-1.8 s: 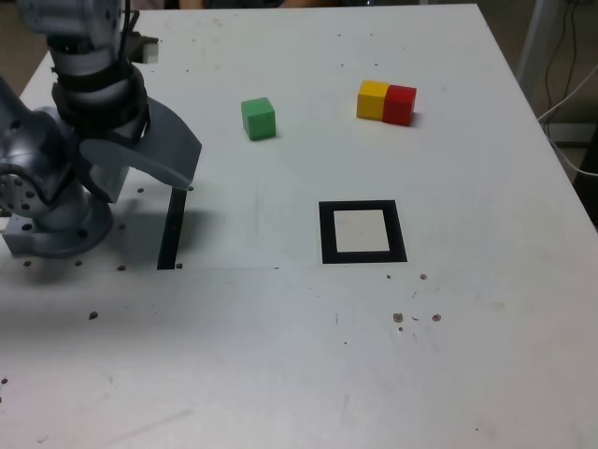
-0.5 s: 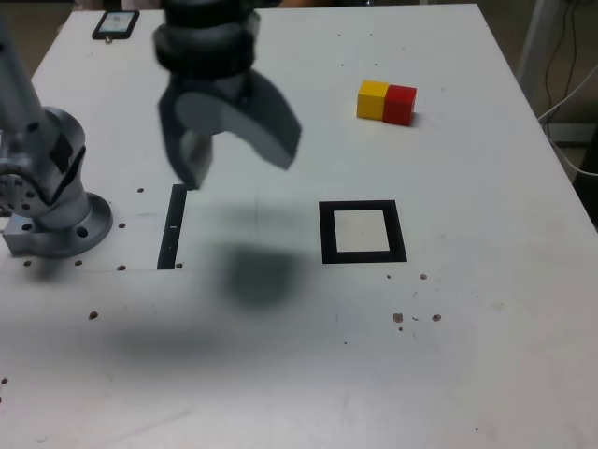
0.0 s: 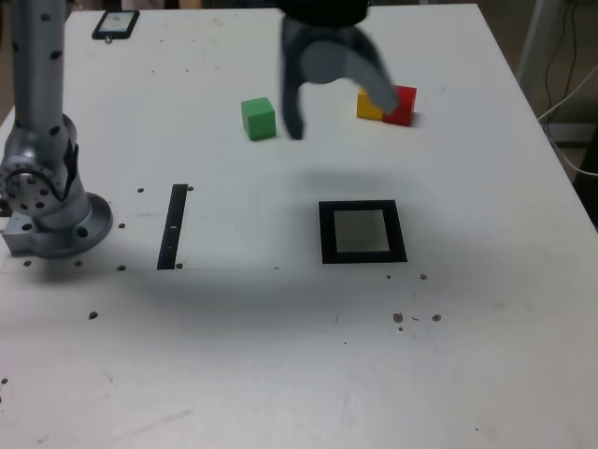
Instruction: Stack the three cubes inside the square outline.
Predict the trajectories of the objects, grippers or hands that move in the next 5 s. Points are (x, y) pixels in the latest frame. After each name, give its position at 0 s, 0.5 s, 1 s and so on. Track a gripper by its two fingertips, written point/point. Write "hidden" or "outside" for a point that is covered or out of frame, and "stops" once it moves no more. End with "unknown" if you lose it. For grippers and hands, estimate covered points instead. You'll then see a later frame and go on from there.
gripper: (386, 133)/(300, 127) (487, 100)/(413, 111) outside/(467, 30) (454, 21)/(406, 54) (431, 58)/(392, 89) (416, 78)/(382, 104) (412, 102)/(383, 126) (417, 100)/(392, 125) (419, 109)/(394, 131) (402, 107)/(381, 125) (395, 107)/(384, 117)

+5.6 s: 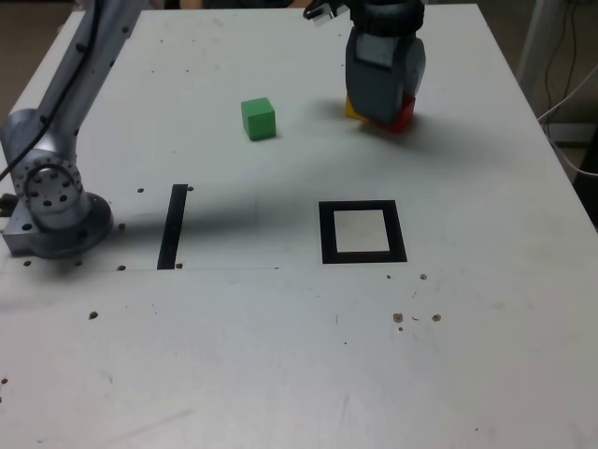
red cube: (396, 111) (395, 99) (389, 115) (384, 126) (386, 130) (388, 132) (388, 132) (386, 135) (386, 128) (390, 126) (351, 172)
yellow cube: (363, 101) (361, 88) (358, 102) (356, 111) hidden hidden hidden hidden (358, 114) (358, 114) hidden
gripper: (388, 112)/(383, 116) (387, 99)/(381, 103) (380, 111)/(373, 114) (384, 124)/(371, 130) (416, 114)/(364, 139) (420, 113)/(369, 139) (409, 131)/(368, 151) (397, 144)/(372, 155) (384, 140)/(380, 142) (386, 137)/(382, 139) (342, 182)/(337, 182)

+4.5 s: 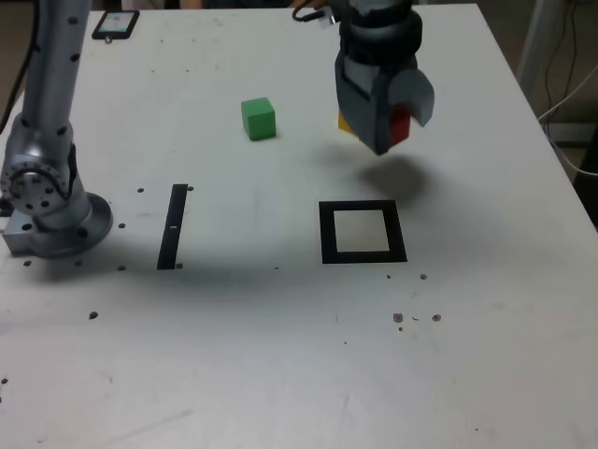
red cube: (390, 126) (351, 172) (373, 211) (362, 221) (357, 224) (349, 219) (346, 216) stops
gripper: (386, 137)/(382, 139) (342, 182)/(337, 182) (366, 227)/(360, 227) (360, 232)/(354, 232) (354, 235)/(343, 234) (402, 235)/(326, 232) (402, 217)/(321, 217) (356, 143)/(278, 145) (383, 69)/(319, 92) (370, 96)/(320, 113) (379, 108)/(334, 124)

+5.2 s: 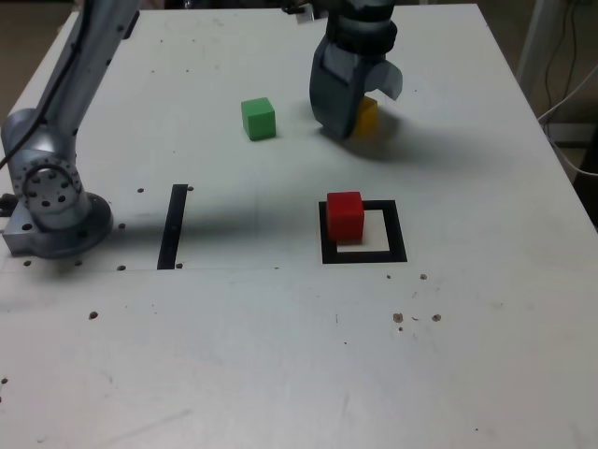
yellow cube: (358, 114) (360, 116) (361, 118) (339, 116) (312, 142) (331, 179) (337, 187) (340, 188) (339, 185) (345, 188) (346, 190)
gripper: (377, 114)/(339, 128) (369, 121)/(344, 130) (355, 126)/(348, 129) (341, 119)/(331, 121) (303, 155)/(291, 155) (334, 199)/(321, 199) (341, 207)/(327, 207) (343, 202)/(330, 202) (340, 194)/(323, 194) (352, 199)/(332, 199) (407, 197)/(324, 198)

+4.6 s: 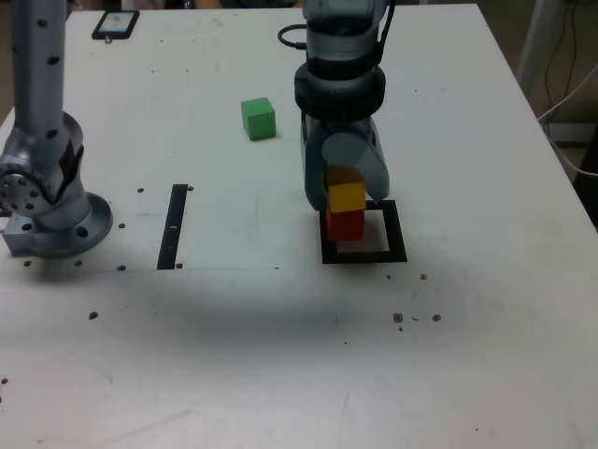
green cube: (259, 119) (259, 119) (259, 119) (259, 119) (259, 119) (259, 119) (259, 119) (260, 119) (260, 115) (269, 104) (300, 109)
gripper: (359, 199)/(332, 200) (407, 195)/(324, 197) (382, 165)/(298, 165) (310, 107)/(231, 100) (287, 95)/(216, 89) (289, 114)/(224, 107) (286, 130)/(231, 123) (278, 136)/(240, 130) (270, 129)/(248, 126) (275, 108)/(254, 106) (308, 120)/(284, 117)

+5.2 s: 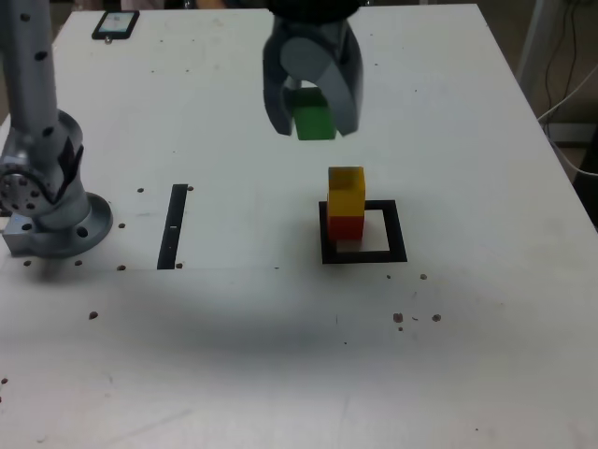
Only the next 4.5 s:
green cube: (313, 114) (328, 137) (334, 149) (333, 155) (333, 162) (339, 164) stops
gripper: (322, 128)/(298, 124) (340, 158)/(316, 153) (356, 170)/(333, 166) (367, 178)/(319, 166) (365, 180)/(315, 168) (407, 177)/(319, 158) (404, 162)/(314, 145) (363, 131)/(271, 119) (231, 146)/(139, 134) (206, 203)/(123, 187)

